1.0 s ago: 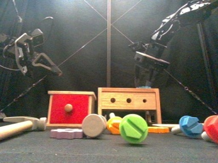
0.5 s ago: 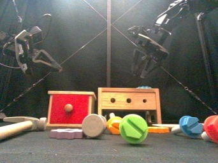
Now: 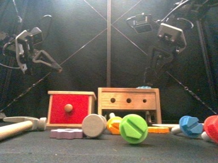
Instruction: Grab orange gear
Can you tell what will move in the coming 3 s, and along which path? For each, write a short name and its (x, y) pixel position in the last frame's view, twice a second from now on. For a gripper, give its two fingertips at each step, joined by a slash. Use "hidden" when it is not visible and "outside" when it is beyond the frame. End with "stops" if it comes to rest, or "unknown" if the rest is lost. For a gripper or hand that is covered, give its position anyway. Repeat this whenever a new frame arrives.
right gripper: (150, 85)/(144, 82) (151, 100)/(146, 96) (152, 115)/(147, 110) (153, 129)/(149, 125) (153, 130)/(149, 127) (153, 132)/(150, 129) (153, 132)/(150, 130)

